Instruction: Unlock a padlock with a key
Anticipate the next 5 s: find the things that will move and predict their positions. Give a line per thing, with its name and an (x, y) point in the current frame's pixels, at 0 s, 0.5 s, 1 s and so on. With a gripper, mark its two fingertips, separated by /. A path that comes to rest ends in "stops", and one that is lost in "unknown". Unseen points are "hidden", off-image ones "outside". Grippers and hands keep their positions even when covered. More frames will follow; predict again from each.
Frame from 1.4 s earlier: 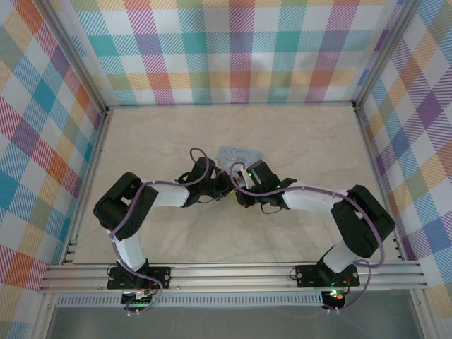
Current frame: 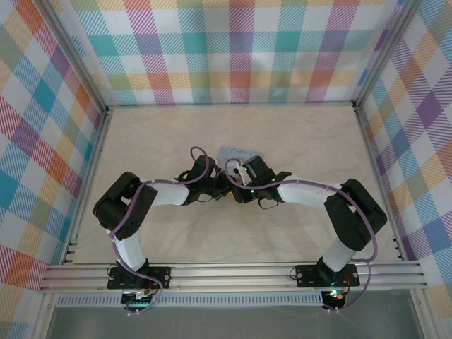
robot's left gripper: (237, 185)/(238, 184) (234, 186)/(238, 183) (213, 183)/(220, 178) (201, 172)/(209, 166) (208, 160)/(215, 156) (211, 163)/(217, 159) (213, 163)/(218, 159) (213, 163)/(218, 159) (213, 163)/(218, 159) (203, 166)/(213, 159) (193, 170)/(209, 157)
robot's right gripper: (237, 192)/(242, 190) (239, 191)/(239, 191) (239, 196)/(239, 196) (240, 196)/(240, 196) (239, 197)/(239, 197) (239, 197)/(239, 197) (238, 192)/(238, 192) (237, 192)/(237, 192) (232, 192)/(232, 192) (229, 192)/(230, 191) (233, 187)/(233, 187)

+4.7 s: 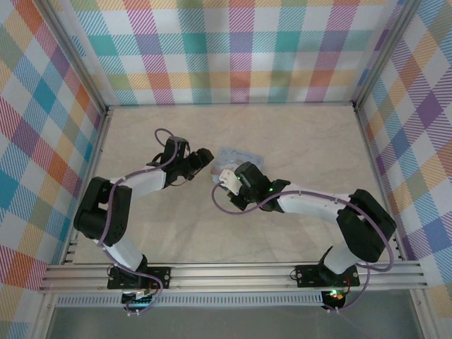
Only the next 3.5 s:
robot's left gripper: (199, 166)/(211, 157) (189, 173)/(206, 162) (184, 181)/(201, 170) (183, 186)/(201, 175) (183, 186)/(201, 175) (179, 184)/(198, 173) (150, 162)/(175, 156) (131, 172)/(155, 167)
robot's right gripper: (231, 190)/(231, 190) (239, 181)/(239, 181) (279, 169)/(279, 169) (300, 178)/(300, 178) (296, 179)/(297, 179) (288, 165)/(311, 167) (301, 162)/(327, 165) (312, 164)/(338, 169)

